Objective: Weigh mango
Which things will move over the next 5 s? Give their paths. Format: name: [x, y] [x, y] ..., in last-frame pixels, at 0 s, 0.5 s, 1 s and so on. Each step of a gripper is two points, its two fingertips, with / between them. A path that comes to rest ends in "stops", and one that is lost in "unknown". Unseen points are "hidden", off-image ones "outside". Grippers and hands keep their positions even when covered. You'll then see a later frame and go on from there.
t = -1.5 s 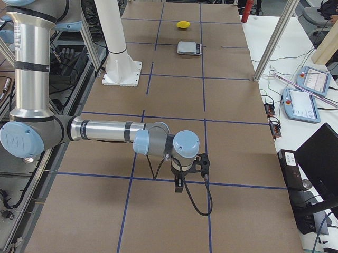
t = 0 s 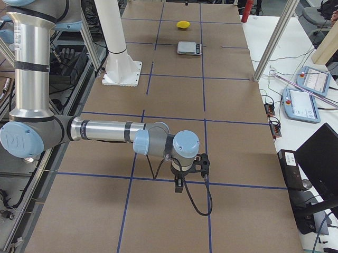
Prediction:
yellow mango: [183, 24] [183, 24] [183, 24] [183, 24] [185, 23] [187, 20] [189, 20] [189, 28] [189, 36] [189, 42] [189, 42]
right gripper: [186, 5]/[186, 2] [183, 18]/[183, 14] [183, 23]/[183, 19] [183, 27]/[183, 23] [185, 26]/[185, 22] [187, 24]/[188, 20] [190, 23]/[190, 19] [191, 29]/[192, 25] [193, 34]/[193, 30] [194, 38]/[194, 34] outside

